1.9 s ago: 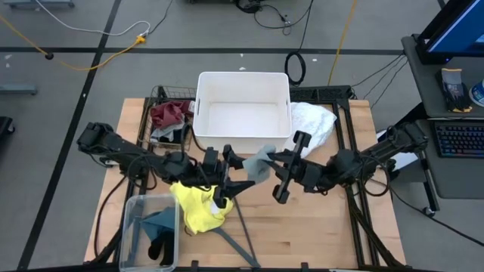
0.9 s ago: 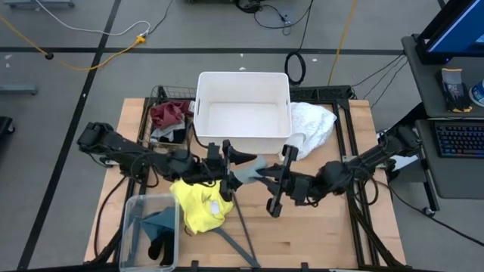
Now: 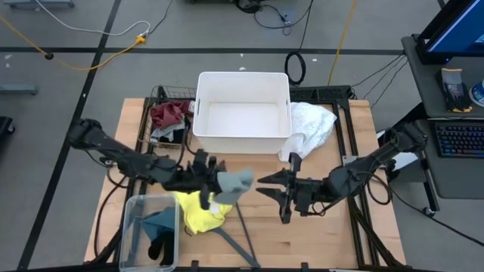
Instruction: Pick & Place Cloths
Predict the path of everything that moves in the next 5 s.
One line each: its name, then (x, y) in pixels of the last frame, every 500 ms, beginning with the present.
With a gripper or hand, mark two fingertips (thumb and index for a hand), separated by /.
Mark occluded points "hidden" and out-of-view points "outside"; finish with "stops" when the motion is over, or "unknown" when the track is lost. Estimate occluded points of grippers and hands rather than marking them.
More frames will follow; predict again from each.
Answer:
grey-blue cloth: (233, 187) (198, 204) (154, 224) (154, 229) (157, 230) (159, 231) stops
robot's left gripper: (242, 180)/(242, 180) (210, 203)/(210, 203) (167, 229)/(167, 229) (150, 230)/(151, 230) (152, 232)/(152, 232) (151, 232)/(157, 233) (140, 244)/(154, 247) (166, 231)/(173, 231) (201, 204)/(202, 206) (223, 189)/(225, 195) (217, 188)/(220, 193)
robot's right gripper: (256, 188)/(258, 181) (261, 168)/(264, 161) (261, 171)/(263, 165) (261, 172)/(263, 166) (261, 172)/(263, 166) (261, 172)/(263, 166) (261, 172)/(263, 166) (268, 160)/(271, 155) (272, 165)/(274, 159) (274, 181)/(274, 176) (275, 181)/(275, 175)

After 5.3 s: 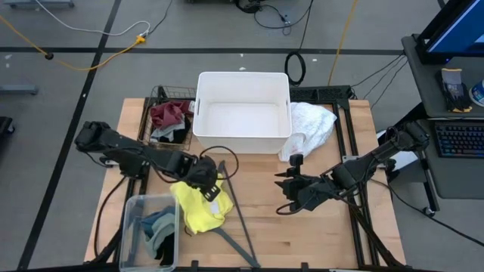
yellow cloth: (202, 200) (202, 200) (202, 200) (202, 200) (201, 200) (207, 196) (218, 189) (231, 156) (232, 101) (242, 91) (245, 101)
robot's left gripper: (207, 182)/(212, 187) (207, 181)/(215, 188) (203, 181)/(217, 191) (206, 182)/(220, 192) (208, 183)/(216, 190) (215, 180)/(216, 181) (221, 175)/(222, 175) (228, 140)/(228, 140) (217, 84)/(217, 84) (235, 73)/(237, 73) (253, 86)/(254, 88)
robot's right gripper: (275, 181)/(275, 175) (276, 181)/(276, 175) (276, 181)/(276, 175) (276, 181)/(276, 175) (276, 181)/(276, 175) (276, 181)/(276, 175) (276, 181)/(276, 175) (276, 181)/(276, 175) (276, 180)/(276, 175) (277, 172)/(278, 166) (292, 162)/(294, 156)

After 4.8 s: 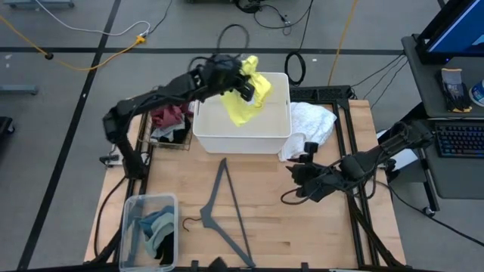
yellow cloth: (246, 92) (243, 114) (242, 116) (245, 117) (251, 118) stops
robot's left gripper: (247, 74)/(248, 75) (251, 102)/(252, 104) (250, 109)/(251, 110) (248, 107)/(251, 112) (246, 98)/(254, 112) (235, 74)/(244, 92) (217, 75)/(222, 98) (219, 87)/(222, 111) stops
robot's right gripper: (286, 166)/(287, 160) (298, 158)/(300, 152) (302, 148)/(304, 143) (309, 140)/(312, 136) (311, 136)/(318, 127) (311, 132)/(322, 120) (307, 136)/(316, 124) (308, 138)/(318, 129) (307, 141)/(318, 135) (314, 146)/(321, 145) (317, 148)/(318, 148)

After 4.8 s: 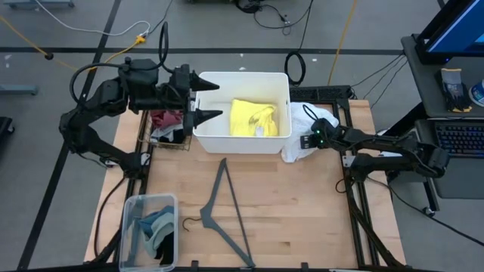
white towel: (309, 130) (310, 131) (309, 122) (317, 94) (299, 88) (281, 82) (265, 80) (254, 92) (243, 104) (244, 109) (246, 112)
robot's left gripper: (219, 87)/(222, 110) (219, 87)/(222, 110) (219, 87)/(222, 110) (217, 92)/(220, 114) (216, 98)/(217, 121) (215, 105)/(216, 126) (194, 114)/(195, 135) (183, 121)/(185, 140) (176, 126)/(177, 145) (180, 130)/(181, 149) (185, 134)/(186, 151)
robot's right gripper: (318, 149)/(320, 149) (314, 141)/(316, 141) (317, 123)/(318, 123) (327, 94)/(328, 94) (338, 66)/(339, 66) (304, 66)/(305, 66) (276, 77)/(277, 76) (251, 94)/(251, 93) (249, 97)/(250, 96) (253, 99)/(254, 98) (253, 105)/(255, 104)

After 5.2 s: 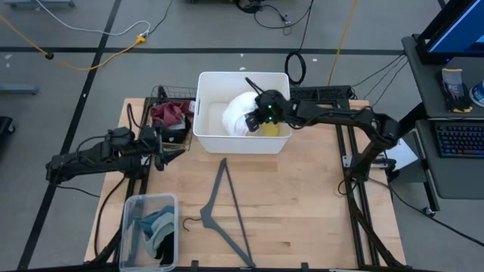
robot's left gripper: (185, 134)/(186, 151) (186, 138)/(186, 155) (186, 141)/(186, 158) (186, 141)/(186, 158) (186, 141)/(186, 158) (188, 142)/(188, 158) (192, 146)/(191, 162) stops
robot's right gripper: (250, 111)/(252, 109) (248, 112)/(253, 107) (264, 104)/(268, 97) (289, 114)/(290, 114) (307, 125)/(307, 125) (314, 131)/(314, 131) (314, 138)/(314, 138) (307, 143)/(307, 143) (304, 151)/(304, 151) stops

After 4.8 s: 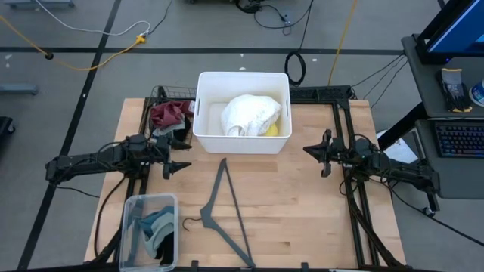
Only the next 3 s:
blue-gloved hand: outside outside outside outside (480, 192)/(468, 190) (473, 184)/(454, 178) (468, 178)/(443, 170)

